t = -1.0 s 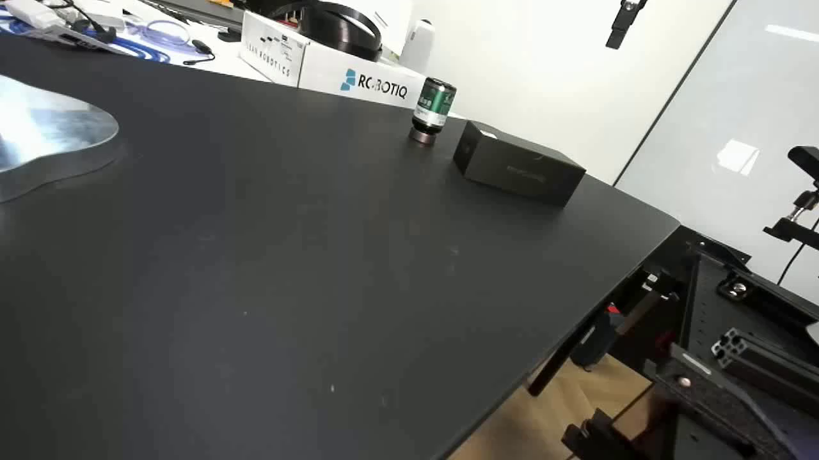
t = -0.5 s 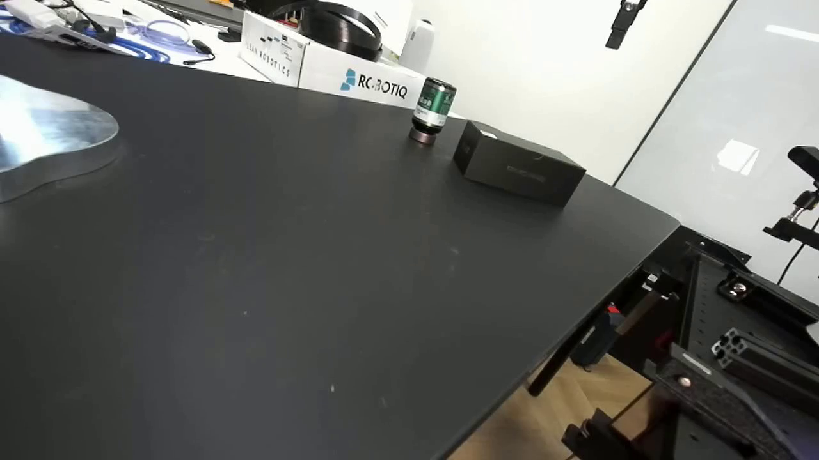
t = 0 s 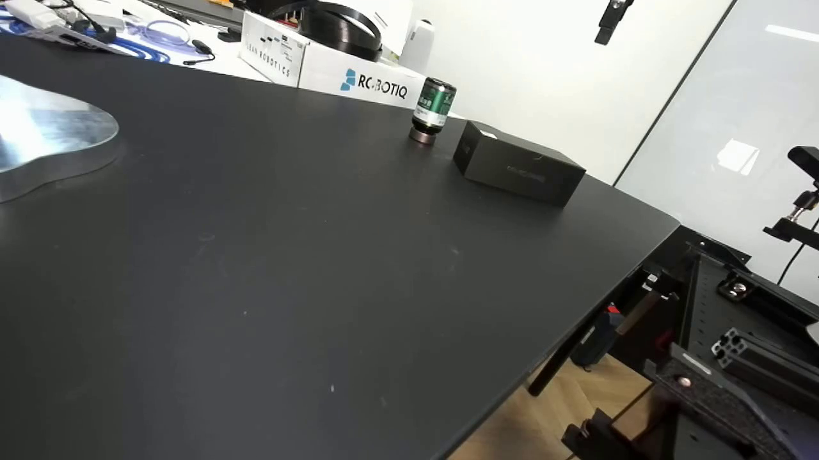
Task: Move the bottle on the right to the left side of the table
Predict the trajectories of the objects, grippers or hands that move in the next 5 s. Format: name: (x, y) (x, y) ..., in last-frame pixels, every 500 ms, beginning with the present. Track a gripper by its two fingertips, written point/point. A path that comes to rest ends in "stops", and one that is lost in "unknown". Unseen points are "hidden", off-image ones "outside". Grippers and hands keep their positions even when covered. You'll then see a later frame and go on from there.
green bottle with copper cap: (431, 111) (431, 111) (431, 111) (431, 111) (431, 111) (431, 111) (421, 97) (401, 57) (367, 60) (338, 84) (321, 132)
black robot gripper: (599, 42)/(604, 43) (524, 17)/(532, 28) (487, 38)/(498, 47) (453, 63)/(467, 69) (438, 77)/(454, 82) (435, 90)/(449, 91) (424, 82)/(434, 83) (407, 40)/(411, 43) (375, 40)/(372, 42) (349, 63)/(339, 62) (337, 109)/(318, 100)

